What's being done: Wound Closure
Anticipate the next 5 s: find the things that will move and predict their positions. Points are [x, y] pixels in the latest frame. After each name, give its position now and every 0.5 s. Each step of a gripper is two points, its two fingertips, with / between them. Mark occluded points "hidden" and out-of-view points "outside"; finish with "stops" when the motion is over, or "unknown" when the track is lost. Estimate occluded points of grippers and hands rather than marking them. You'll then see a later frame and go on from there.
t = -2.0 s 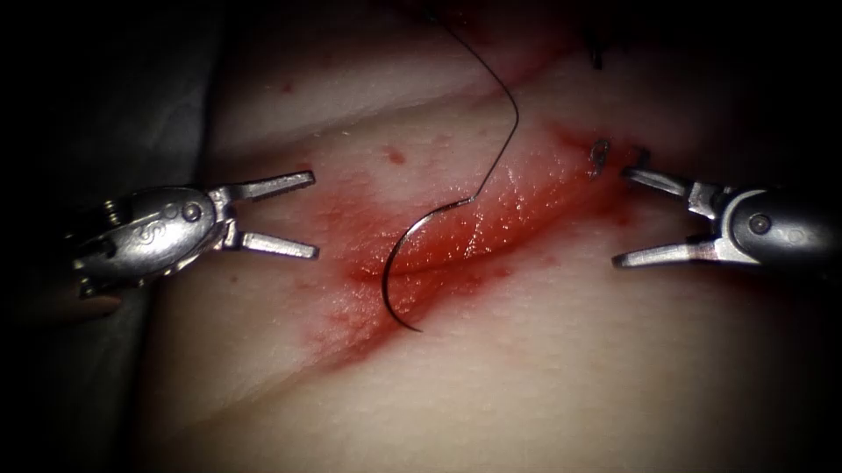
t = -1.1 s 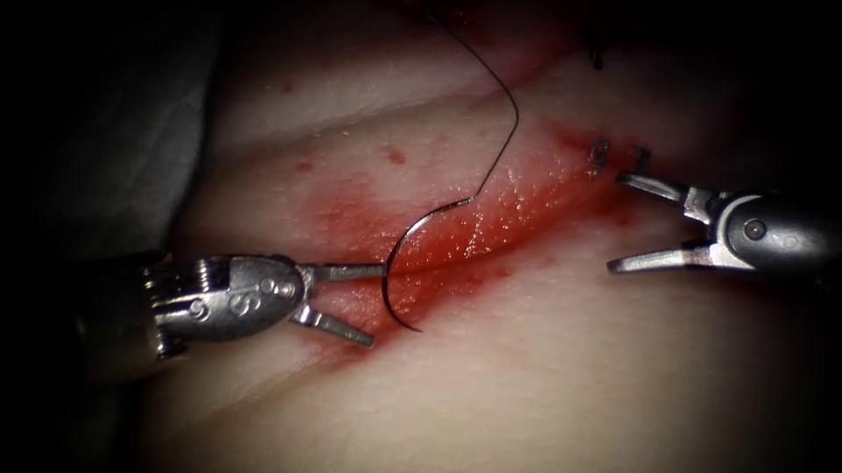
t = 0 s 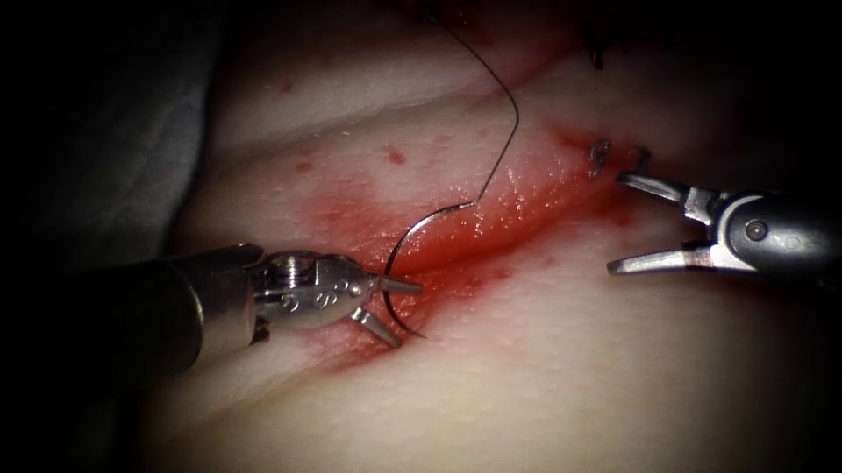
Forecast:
curved suture needle: [409, 259] [375, 223] [392, 187] [415, 184] [435, 194] [447, 206] [439, 208] [476, 209] [470, 195] [460, 187] [447, 179]
blue suture thread: [499, 97] [383, 63] [407, 39] [425, 38] [445, 43] [460, 50] [438, 50] [478, 53] [509, 59] [522, 69] [557, 109]
left gripper: [421, 289]/[400, 346] [421, 280]/[417, 294] [441, 247]/[437, 267] [458, 257]/[452, 277] [472, 272]/[466, 292] [484, 286]/[478, 309] [480, 285]/[474, 307] [438, 239]/[396, 374] [429, 270]/[413, 328] [431, 297]/[431, 309] [432, 324]/[432, 335]
right gripper: [618, 177]/[609, 268] [612, 188]/[603, 280] [571, 130]/[564, 206] [482, 128]/[488, 184] [442, 125]/[451, 172] [412, 135]/[422, 179] [401, 155]/[404, 171] [438, 151]/[442, 167] [442, 130]/[443, 150] [441, 120]/[440, 142] [436, 125]/[433, 147]

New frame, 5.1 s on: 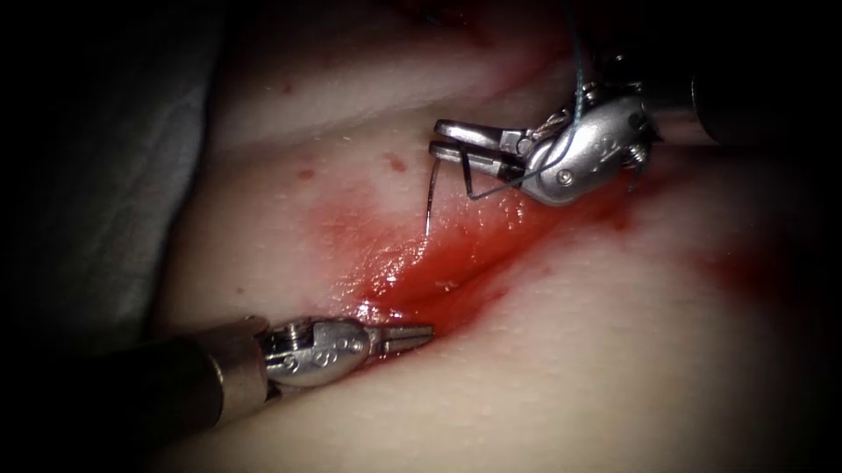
curved suture needle: [445, 177] [422, 202] [417, 208] [409, 221] [408, 240] [409, 253] [405, 260] [400, 260] stops
blue suture thread: [566, 118] [538, 133] [515, 137] [490, 144] [477, 155] [466, 150] [447, 133] [419, 109] [399, 94] [388, 87] [388, 89]
left gripper: [432, 330]/[432, 340] [429, 334]/[429, 346] [427, 337]/[427, 347] [425, 341]/[425, 350] [418, 342]/[418, 352] [416, 342]/[416, 352] [417, 342]/[417, 352] [412, 342]/[411, 351] [407, 343]/[406, 353] stops
right gripper: [435, 126]/[432, 148] [413, 155]/[408, 176] [405, 163]/[400, 184] [395, 177]/[392, 196] [396, 196]/[392, 214] [397, 208]/[393, 226] [389, 210]/[387, 228] [375, 196]/[373, 214] [370, 189]/[367, 206] [372, 190]/[368, 206] [375, 201]/[371, 217]

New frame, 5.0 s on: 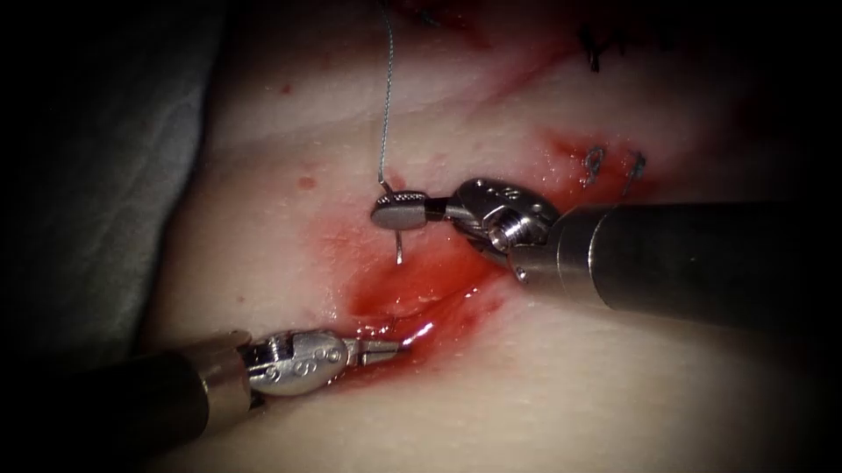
curved suture needle: [397, 264] [389, 294] [387, 311] [389, 305] [391, 298] [393, 292] [395, 284] [395, 289] [396, 297] [399, 301] [404, 298]
blue suture thread: [388, 89] [374, 103] [382, 112] [383, 108] [384, 105] [385, 101] [376, 81] [369, 83] [364, 89] stops
left gripper: [401, 346]/[400, 355] [398, 347]/[396, 357] [400, 347]/[399, 357] [400, 346]/[399, 357] [400, 345]/[400, 356] [400, 344]/[400, 355] [399, 345]/[399, 355] [395, 343]/[394, 357] [390, 341]/[388, 359] [390, 336]/[388, 365] [400, 327]/[399, 371]
right gripper: [375, 201]/[371, 217] [370, 240]/[367, 258] [374, 251]/[372, 289] [377, 229]/[371, 275] [381, 206]/[371, 261] [384, 184]/[370, 247] [376, 200]/[369, 224] [398, 206]/[393, 233] [426, 209]/[424, 251] [452, 208]/[452, 258] [464, 205]/[463, 255]

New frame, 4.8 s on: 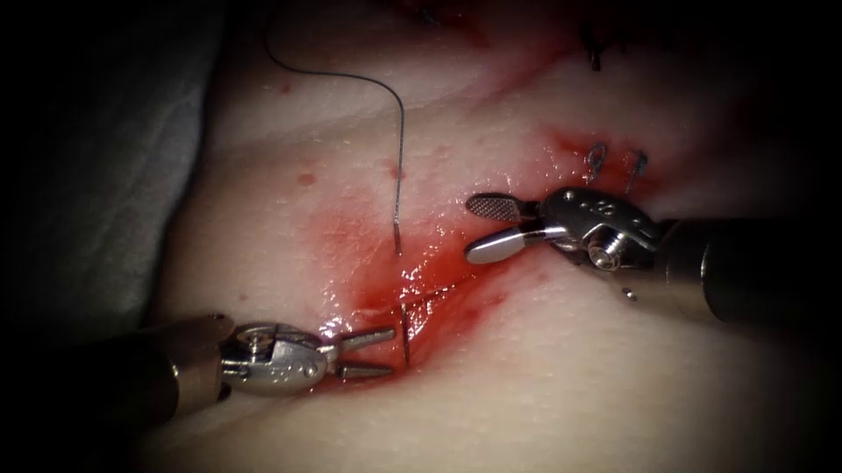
curved suture needle: [403, 298] [405, 297] [407, 293] [409, 289] [412, 317] [415, 353] [400, 301] [406, 209] [430, 192] [448, 217] [468, 234]
blue suture thread: [362, 93] [362, 93] [362, 96] [363, 98] [355, 112] [345, 129] [368, 139] [382, 136] [395, 155] [401, 163] [408, 167]
left gripper: [395, 332]/[393, 372] [409, 319]/[407, 369] [415, 322]/[415, 357] [421, 324]/[423, 344] [425, 358]/[428, 375] [429, 399]/[431, 417] [421, 342]/[425, 363] [432, 254]/[437, 278] [459, 241]/[464, 265] [476, 268]/[480, 289] [495, 282]/[499, 302]
right gripper: [466, 204]/[466, 254] [460, 206]/[459, 258] [464, 207]/[462, 252] [468, 207]/[464, 246] [468, 214]/[467, 258] [467, 223]/[470, 274] [474, 218]/[479, 274] [499, 188]/[506, 233] [505, 179]/[509, 212] [498, 172]/[503, 199] [471, 184]/[475, 208]

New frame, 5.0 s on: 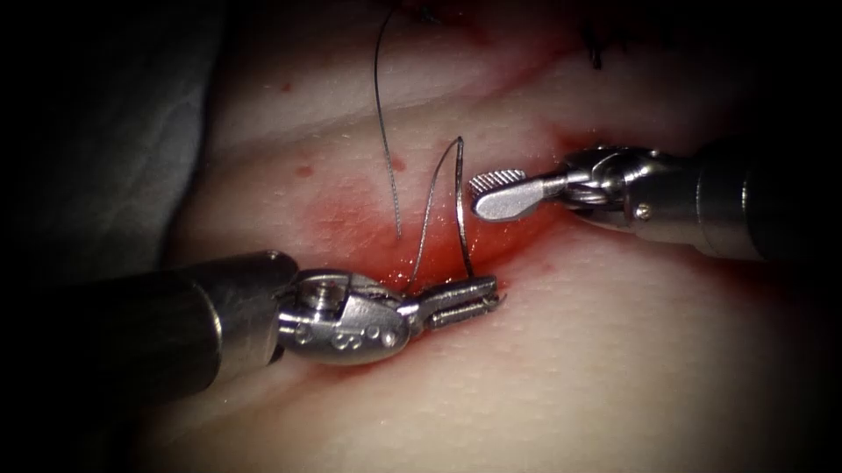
curved suture needle: [468, 234] [472, 236] [478, 240] [471, 244] [478, 242] [474, 259] [464, 291] [451, 295] [442, 294] [414, 273] [417, 247]
left gripper: [495, 282]/[499, 302] [499, 284]/[503, 304] [504, 288]/[508, 307] [498, 291]/[502, 311] [465, 239]/[494, 350] [420, 272]/[427, 311] [403, 274]/[403, 287] [403, 285]/[401, 297] [393, 284]/[389, 294] [380, 289]/[375, 300] [382, 306]/[372, 315]
right gripper: [471, 184]/[475, 208] [443, 214]/[449, 236] [442, 217]/[447, 238] [433, 217]/[433, 228] [448, 217]/[447, 227] [439, 212]/[441, 226] [423, 232]/[427, 248] [409, 231]/[413, 249] [400, 226]/[404, 243] [383, 205]/[384, 226] [396, 180]/[393, 201]

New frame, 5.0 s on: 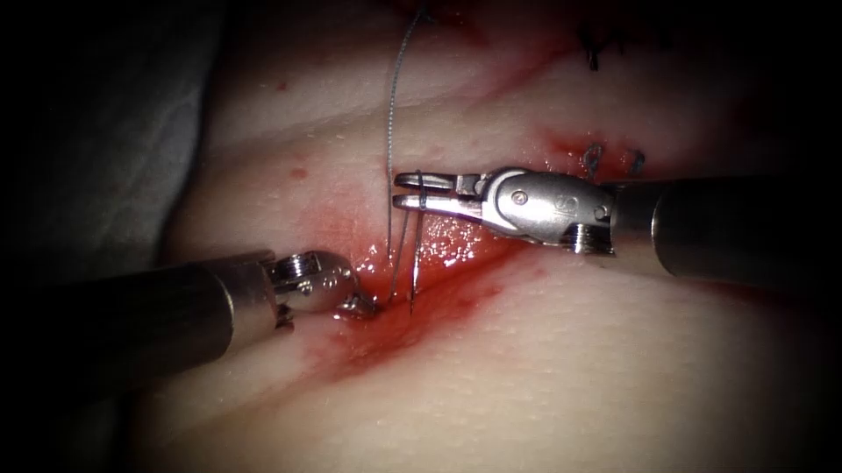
curved suture needle: [417, 247] [415, 246] [412, 245] [407, 251] [401, 254] [380, 267] [380, 269] [368, 284] [360, 290] stops
blue suture thread: [396, 164] [396, 166] [396, 166] [397, 164] [393, 164] [385, 172] [384, 173] [380, 179] [376, 181] [374, 175] [373, 174]
left gripper: [382, 306]/[372, 315] [384, 310]/[371, 319] [389, 312]/[370, 322] [400, 309]/[374, 325] [391, 305]/[363, 325] [380, 307]/[355, 326] [379, 307]/[354, 326] [372, 307]/[347, 328] [370, 309]/[345, 330] [358, 311]/[335, 334] [357, 310]/[335, 333]
right gripper: [396, 180]/[393, 201] [394, 184]/[392, 205] [391, 188]/[389, 209] [384, 196]/[382, 217] [383, 197]/[382, 218] [358, 214]/[357, 235] [358, 218]/[357, 239] [347, 238]/[344, 258] [337, 242]/[334, 263] [331, 233]/[330, 254] [329, 236]/[328, 256]

